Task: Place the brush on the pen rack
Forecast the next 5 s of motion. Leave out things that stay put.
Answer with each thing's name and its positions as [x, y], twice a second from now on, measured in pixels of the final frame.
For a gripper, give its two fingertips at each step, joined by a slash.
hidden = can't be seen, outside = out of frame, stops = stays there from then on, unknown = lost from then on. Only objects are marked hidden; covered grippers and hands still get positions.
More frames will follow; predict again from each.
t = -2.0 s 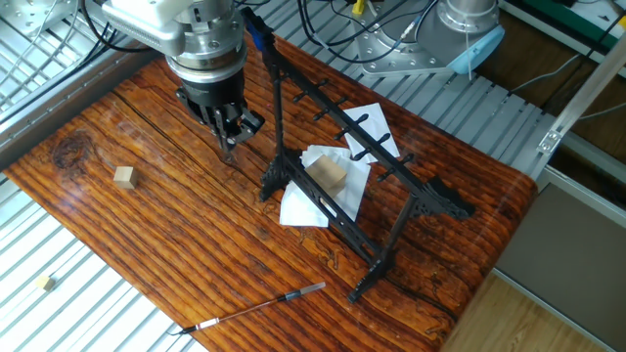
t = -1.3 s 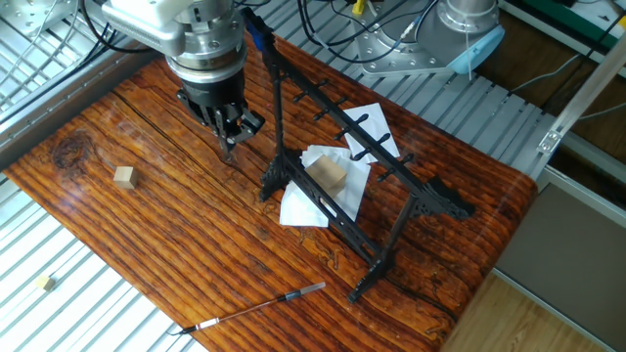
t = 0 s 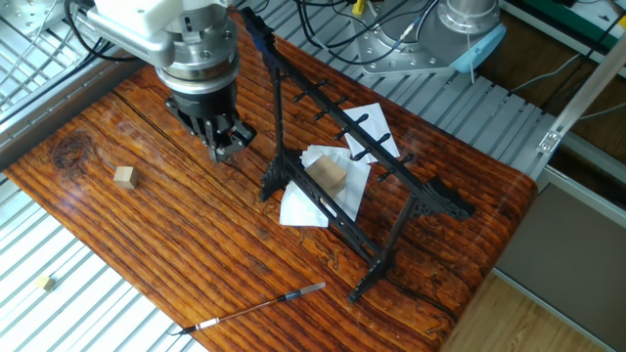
gripper: [219, 152]/[219, 152] [209, 161]/[208, 160] [205, 178]/[204, 178] [208, 185]/[208, 184] [214, 191]/[213, 191] [219, 190]/[219, 190] [230, 188]/[229, 188] [237, 183]/[236, 183] [243, 183]/[242, 182] [248, 181]/[248, 181] [249, 182]/[248, 182]

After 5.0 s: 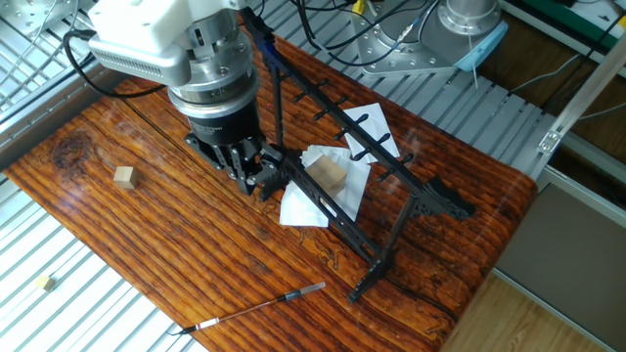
gripper: [249, 183]/[248, 182] [248, 184]/[248, 184] [246, 186]/[245, 186] [239, 197]/[239, 197] [231, 220]/[230, 220] [237, 239]/[237, 239] [245, 253]/[244, 252] [249, 262]/[248, 261] [249, 264]/[248, 263] [245, 257]/[244, 257] [239, 249]/[238, 249]

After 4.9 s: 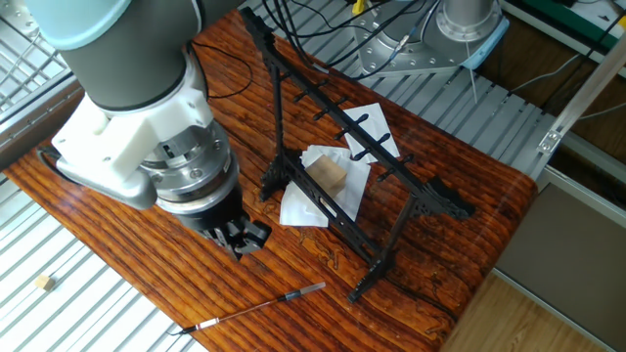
gripper: [240, 250]/[240, 249] [235, 248]/[235, 248] [235, 252]/[234, 252] [228, 272]/[228, 271] [226, 288]/[225, 288] [228, 292]/[227, 292] [227, 287]/[227, 286] [223, 283]/[222, 283] [222, 289]/[221, 289] [222, 295]/[221, 295] [225, 300]/[225, 300]

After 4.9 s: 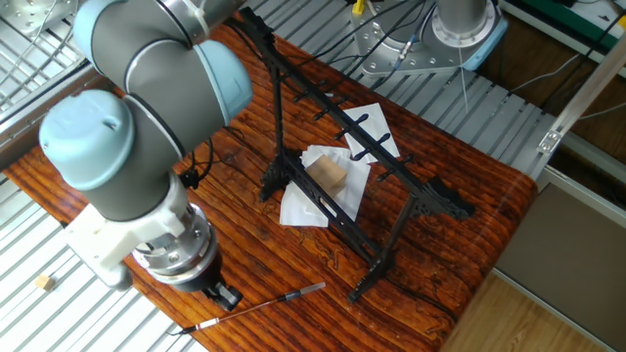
gripper: [225, 299]/[224, 299] [226, 304]/[225, 303] [227, 307]/[226, 307] [229, 307]/[228, 306] [215, 317]/[215, 317] [214, 323]/[212, 320] [219, 331]/[215, 322] [217, 326]/[213, 319] [219, 326]/[211, 313] [224, 322]/[214, 309] [223, 314]/[213, 302]

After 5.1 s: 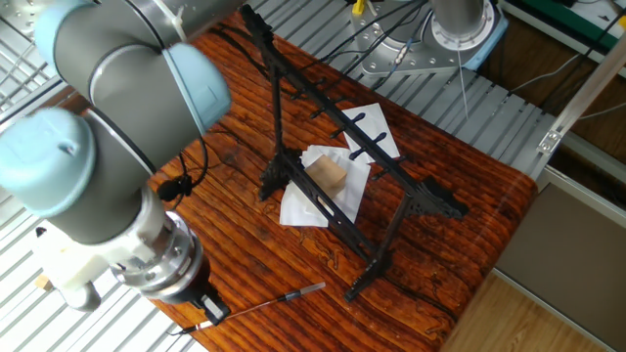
gripper: [223, 312]/[213, 300] [224, 308]/[214, 297] [228, 309]/[218, 299] [230, 309]/[220, 299] [235, 310]/[225, 301] [237, 309]/[227, 300] [238, 312]/[228, 304] [239, 318]/[229, 309] [240, 323]/[230, 314] [241, 328]/[232, 319] [242, 330]/[232, 321]

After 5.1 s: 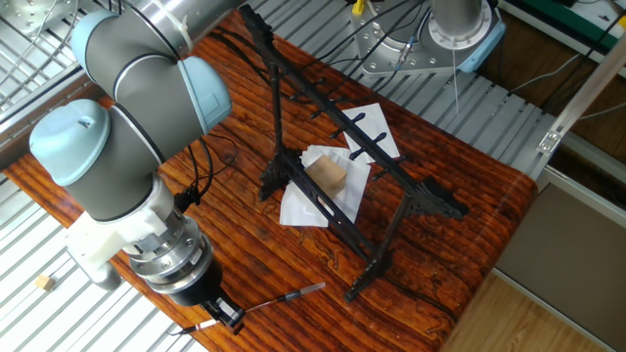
thin calligraphy brush: [251, 308] [251, 308] [251, 308] [251, 308] [250, 307] [249, 306] [246, 302] [243, 299] stops
gripper: [241, 329]/[232, 321] [241, 331]/[231, 323] [239, 332]/[229, 324] [235, 331]/[225, 323] [233, 329]/[222, 321] [231, 326]/[220, 318] [226, 320]/[214, 312] [221, 314]/[209, 306] [220, 311]/[207, 303] [223, 307]/[209, 298] [225, 314]/[212, 303]

